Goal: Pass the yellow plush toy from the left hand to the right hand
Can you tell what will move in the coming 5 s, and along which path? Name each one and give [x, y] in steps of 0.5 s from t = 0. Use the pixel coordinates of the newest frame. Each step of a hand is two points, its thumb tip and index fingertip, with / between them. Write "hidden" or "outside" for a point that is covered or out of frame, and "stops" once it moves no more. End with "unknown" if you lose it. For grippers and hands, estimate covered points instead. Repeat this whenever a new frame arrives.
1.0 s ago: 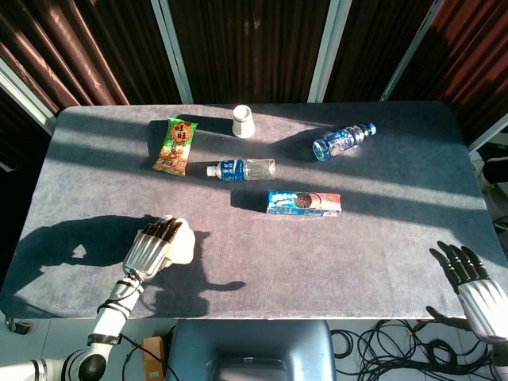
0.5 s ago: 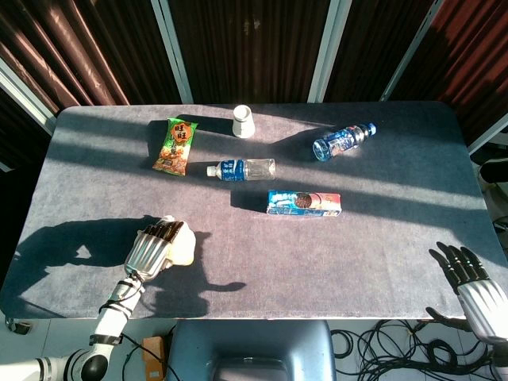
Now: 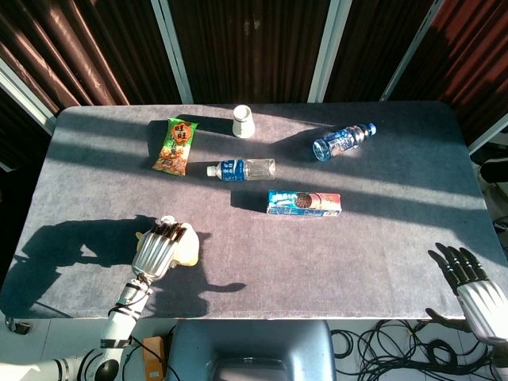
yellow plush toy: [168, 244] [203, 242] [265, 256] [261, 263] [263, 261] [263, 261] [263, 261] [263, 261] [263, 262] [289, 258] [347, 249]
left robot hand: [178, 260]/[186, 229] [210, 260]/[221, 231] [267, 277]/[281, 248] [270, 280]/[288, 248] [254, 278]/[268, 241] [169, 280]/[188, 241] [108, 290]/[115, 246] [98, 287]/[102, 242] [92, 287]/[92, 240] [93, 287]/[93, 241] [96, 291]/[100, 244]
right robot hand: [426, 310]/[429, 251] [425, 310]/[426, 252] [425, 308]/[426, 250] [426, 306]/[427, 248] [424, 307]/[425, 248] [390, 299]/[385, 242] [325, 284]/[310, 228] [278, 287]/[257, 235] [261, 284]/[244, 234] [285, 275]/[274, 238] [342, 266]/[335, 229]

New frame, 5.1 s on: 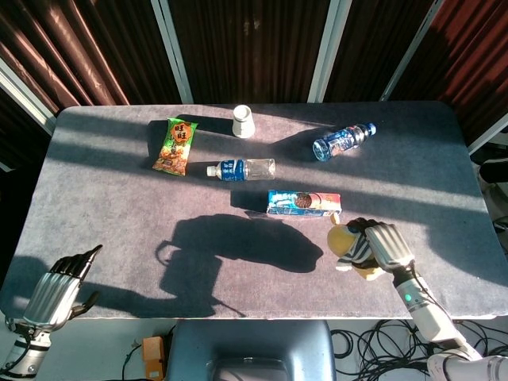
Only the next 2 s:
yellow plush toy: [359, 247] [371, 251] [379, 250] stops
right robot hand: [353, 264]/[348, 227] [366, 273]/[360, 224] [385, 282]/[382, 228] [409, 292]/[414, 236] [414, 297]/[419, 241]

